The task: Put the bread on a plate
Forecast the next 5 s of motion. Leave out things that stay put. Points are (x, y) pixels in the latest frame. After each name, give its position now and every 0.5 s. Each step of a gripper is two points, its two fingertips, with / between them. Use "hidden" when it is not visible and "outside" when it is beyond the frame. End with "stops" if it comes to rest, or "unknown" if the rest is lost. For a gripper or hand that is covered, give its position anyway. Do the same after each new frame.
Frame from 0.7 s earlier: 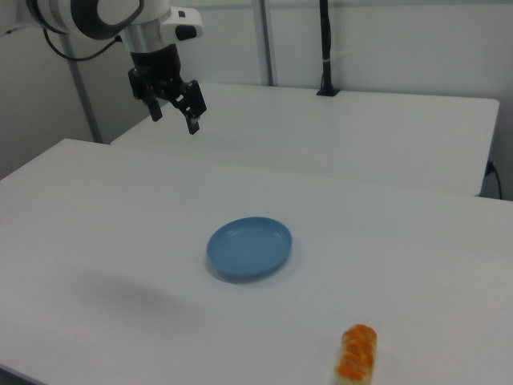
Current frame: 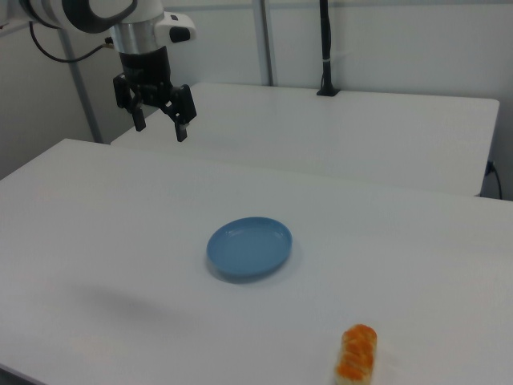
orange-topped bread roll: (356, 356) (356, 356) (356, 356) (356, 356) (356, 356) (356, 356) (356, 356) (356, 356) (356, 356) (357, 356) (345, 328)
gripper: (182, 139)/(145, 131) (185, 140)/(147, 133) (186, 141)/(148, 133) (208, 145)/(167, 140) (281, 199)/(231, 192) (365, 314)/(310, 304) (374, 328)/(324, 311) (375, 347)/(327, 329) (386, 363)/(338, 345) (378, 369)/(346, 357) (366, 362)/(354, 358)

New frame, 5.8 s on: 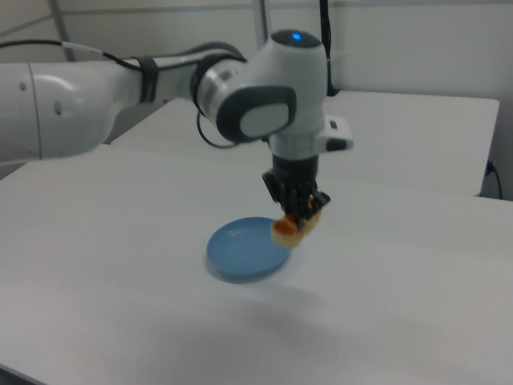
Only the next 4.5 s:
orange-topped bread roll: (297, 224) (245, 187) (243, 201) (245, 220) (247, 238) (247, 241) stops
gripper: (303, 231)/(294, 227) (247, 189)/(240, 185) (242, 201)/(236, 197) (248, 226)/(242, 223) (251, 242)/(243, 238) (259, 242)/(235, 229) (243, 186)/(214, 172) (207, 146)/(172, 138) (196, 137)/(157, 133) (197, 139)/(159, 135)

